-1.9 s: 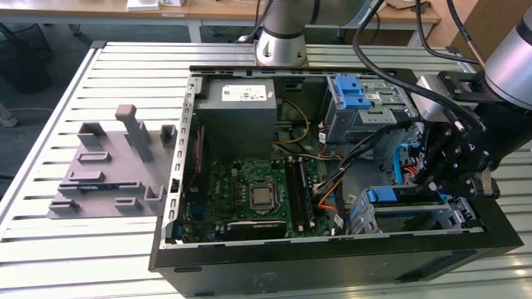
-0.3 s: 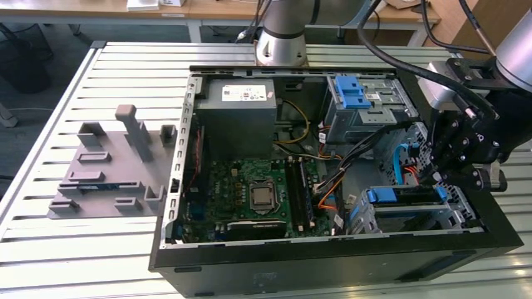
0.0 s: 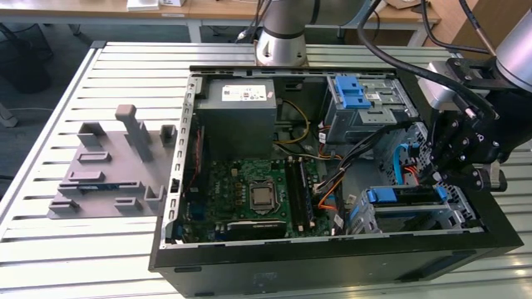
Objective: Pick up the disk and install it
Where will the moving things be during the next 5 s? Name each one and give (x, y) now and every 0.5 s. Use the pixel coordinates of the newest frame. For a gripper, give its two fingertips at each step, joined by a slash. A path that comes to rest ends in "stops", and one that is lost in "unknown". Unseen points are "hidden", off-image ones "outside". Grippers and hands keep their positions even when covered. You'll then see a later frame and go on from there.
gripper: (427, 180)/(427, 181) (427, 180)/(427, 181) (427, 180)/(427, 181) (425, 180)/(425, 181) (428, 177)/(428, 178) (433, 172)/(433, 172) (429, 172)/(429, 172) (421, 172)/(421, 172) (424, 166)/(424, 167) (425, 162)/(425, 162) (423, 159)/(423, 159)

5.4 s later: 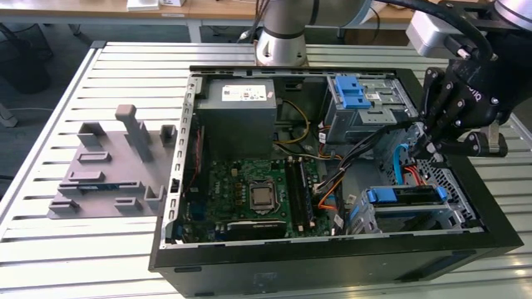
gripper: (420, 154)/(420, 154) (416, 147)/(416, 147) (414, 143)/(414, 143) (414, 143)/(414, 143) (412, 139)/(415, 146) (410, 138)/(414, 146) (408, 141)/(412, 149) (407, 144)/(411, 153) (407, 148)/(410, 155) (407, 152)/(408, 152) (407, 152)/(407, 153)

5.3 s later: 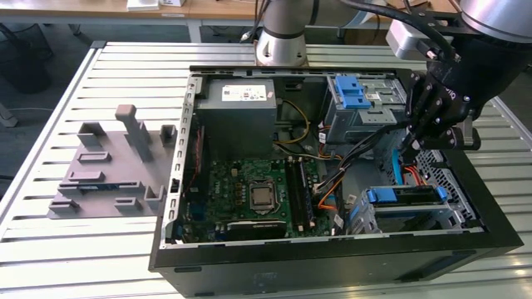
gripper: (407, 153)/(407, 153) (408, 152)/(408, 153) (409, 150)/(411, 154) (410, 150)/(413, 155) (411, 151)/(416, 160) (411, 156)/(415, 164) (408, 160)/(413, 169) (407, 164)/(410, 169) (405, 160)/(406, 164) (404, 162)/(405, 166) (406, 171)/(408, 175)

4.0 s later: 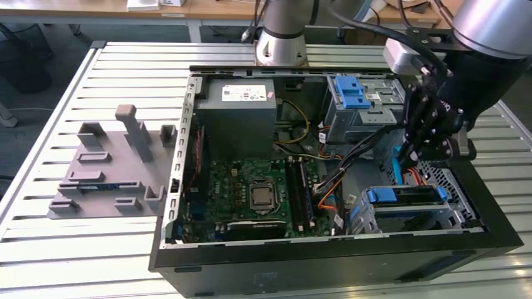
gripper: (405, 160)/(406, 164) (404, 162)/(405, 166) (406, 171)/(408, 175) (405, 172)/(407, 176) (404, 169)/(405, 173) (406, 176)/(407, 181) (407, 181)/(409, 185) stops

